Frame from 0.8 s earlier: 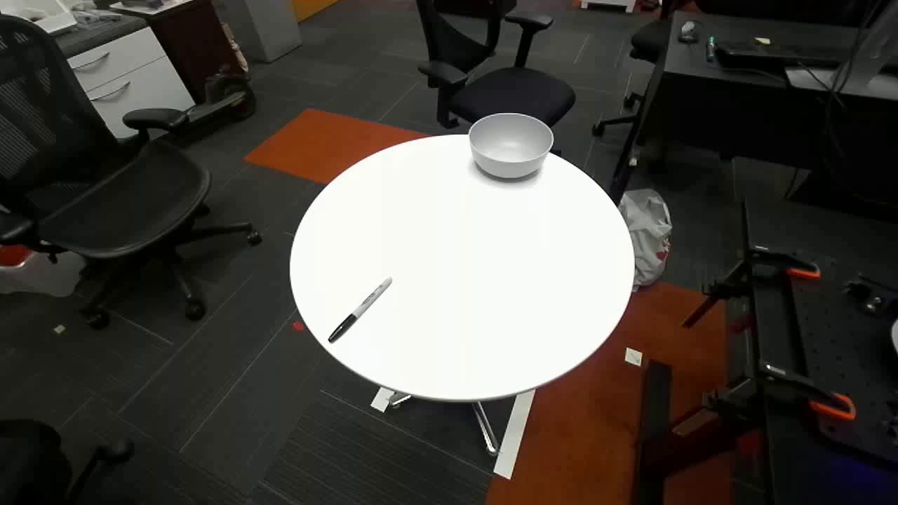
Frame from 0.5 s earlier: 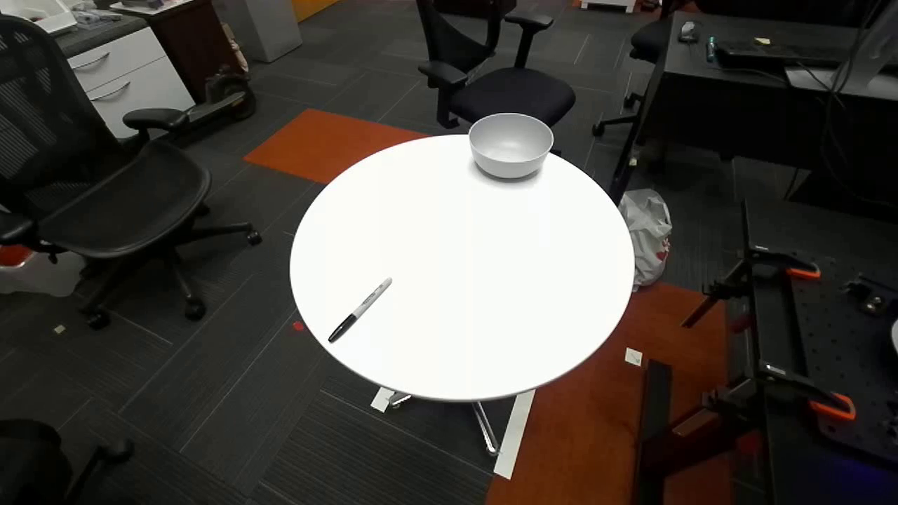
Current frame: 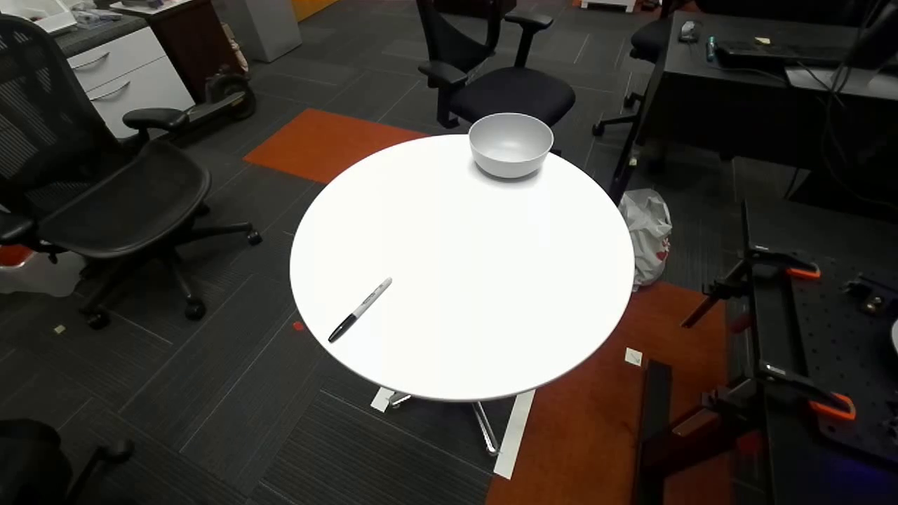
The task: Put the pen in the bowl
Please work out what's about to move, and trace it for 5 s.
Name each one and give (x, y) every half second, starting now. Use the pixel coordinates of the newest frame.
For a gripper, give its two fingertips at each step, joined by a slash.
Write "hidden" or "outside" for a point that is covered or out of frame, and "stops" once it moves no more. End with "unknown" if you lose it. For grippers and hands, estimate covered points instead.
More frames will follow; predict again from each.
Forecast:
gripper: (860, 68)/(883, 159) (607, 52)/(628, 126) (458, 113)/(500, 176) (392, 189)/(453, 238) (374, 188)/(433, 239) (347, 231)/(399, 279) (343, 252)/(392, 297) (329, 269)/(378, 311) (333, 275)/(379, 314) (342, 282)/(385, 318) (349, 287)/(390, 322)

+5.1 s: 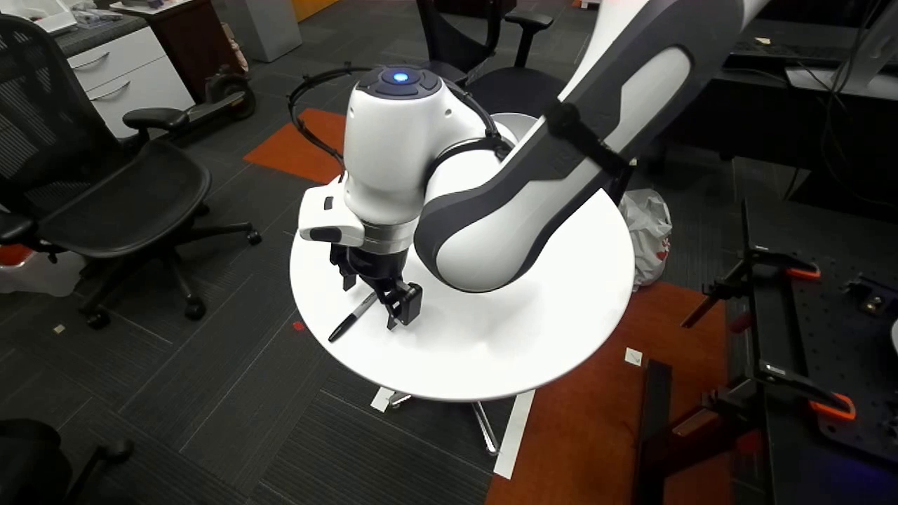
black and gray marker pen: (361, 310) (361, 310) (359, 295) (357, 272) (393, 165) (473, 90) (513, 81) (519, 95) (518, 105) (509, 109) (512, 154)
gripper: (350, 288)/(391, 322) (356, 300)/(381, 321) (365, 308)/(371, 313) (357, 270)/(362, 275) (386, 158)/(390, 165) (478, 79)/(480, 87) (513, 75)/(512, 82) (518, 92)/(516, 98) (516, 104)/(514, 110) (507, 96)/(505, 101) (508, 93)/(498, 114)

